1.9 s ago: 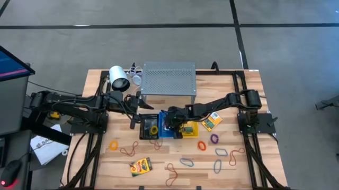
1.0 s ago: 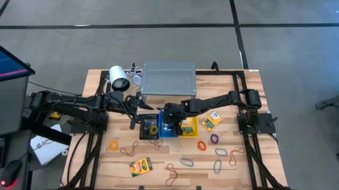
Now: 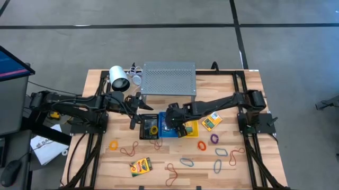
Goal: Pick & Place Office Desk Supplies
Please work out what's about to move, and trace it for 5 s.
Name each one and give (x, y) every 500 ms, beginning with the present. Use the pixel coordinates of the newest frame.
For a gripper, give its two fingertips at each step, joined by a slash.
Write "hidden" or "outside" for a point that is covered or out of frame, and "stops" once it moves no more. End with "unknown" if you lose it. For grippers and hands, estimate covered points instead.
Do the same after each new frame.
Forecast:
robot's left gripper: (154, 110)/(153, 117) (142, 99)/(144, 105) (130, 97)/(135, 101) (124, 100)/(130, 103) (119, 104)/(125, 107) (118, 106)/(123, 109) (116, 105)/(122, 109) (116, 105)/(118, 105) (117, 106)/(117, 106) (120, 107)/(120, 107) (122, 114)/(122, 114)
robot's right gripper: (172, 126)/(170, 118) (180, 116)/(179, 107) (193, 116)/(193, 107) (190, 118)/(189, 109) stops

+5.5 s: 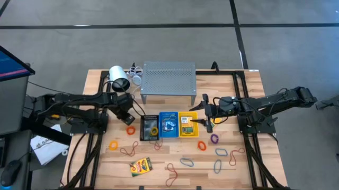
robot's left gripper: (129, 122)/(130, 122) (130, 125)/(130, 125) (138, 126)/(138, 126) (124, 123)/(124, 124) (139, 105)/(138, 112) (141, 103)/(141, 114) (137, 107)/(137, 116) (138, 111)/(139, 119) (137, 114)/(139, 122) (130, 120)/(132, 127) (129, 122)/(131, 130)

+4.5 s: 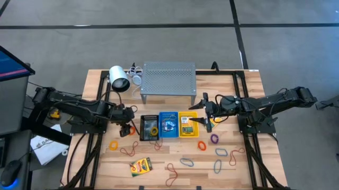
robot's left gripper: (130, 120)/(132, 127) (129, 122)/(131, 130) (128, 123)/(130, 131) (128, 125)/(129, 130) (128, 128)/(129, 129) (126, 129)/(127, 129) (126, 127)/(126, 127) (126, 128)/(127, 130) (134, 129)/(134, 131) (140, 126)/(140, 127) (130, 125)/(131, 126)

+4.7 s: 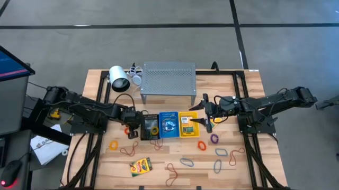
robot's left gripper: (139, 125)/(139, 126) (130, 127)/(130, 129) (125, 125)/(127, 131) (126, 125)/(129, 131) (125, 126)/(128, 131) (126, 126)/(128, 130) (126, 127)/(127, 130) (126, 130)/(127, 131) (126, 132)/(126, 132) (126, 130)/(126, 130) (129, 130)/(129, 130)
robot's right gripper: (190, 120)/(189, 111) (190, 120)/(189, 111) (190, 120)/(189, 111) (189, 120)/(189, 111) (184, 123)/(183, 114) stops

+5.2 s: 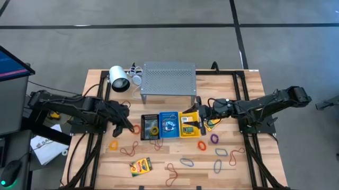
red-orange hair tie: (136, 129) (144, 126) (147, 123) (149, 124) (151, 128) stops
robot's left gripper: (133, 128)/(133, 128) (142, 124)/(142, 124) (144, 121)/(144, 121) (147, 120)/(147, 120) (150, 125)/(150, 125) (150, 124)/(150, 126) (153, 120)/(153, 125) (156, 110)/(156, 115) (157, 123)/(155, 129) (160, 135)/(158, 141) (161, 144)/(159, 150)
robot's right gripper: (183, 123)/(182, 113) (183, 122)/(182, 113) (183, 122)/(182, 113) (183, 120)/(182, 111) (183, 120)/(183, 111) (183, 120)/(183, 111) (183, 121)/(183, 111) (183, 123)/(182, 114) (184, 142)/(180, 133) (176, 148)/(173, 139) (178, 155)/(174, 146)

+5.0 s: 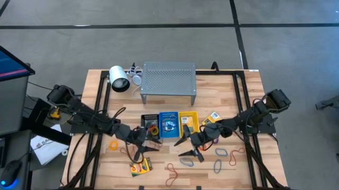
robot's left gripper: (161, 144)/(159, 150) (159, 138)/(157, 145) (144, 130)/(142, 137) (137, 135)/(136, 141) (135, 142)/(135, 147) (134, 145)/(136, 150) (133, 146)/(136, 150) (131, 147)/(134, 151) (132, 148)/(135, 151) (132, 148)/(134, 150) (132, 150)/(132, 150)
robot's right gripper: (178, 155)/(174, 146) (177, 151)/(174, 142) (185, 153)/(180, 144) (181, 145)/(178, 136) (181, 146)/(178, 136) (185, 147)/(182, 138) stops

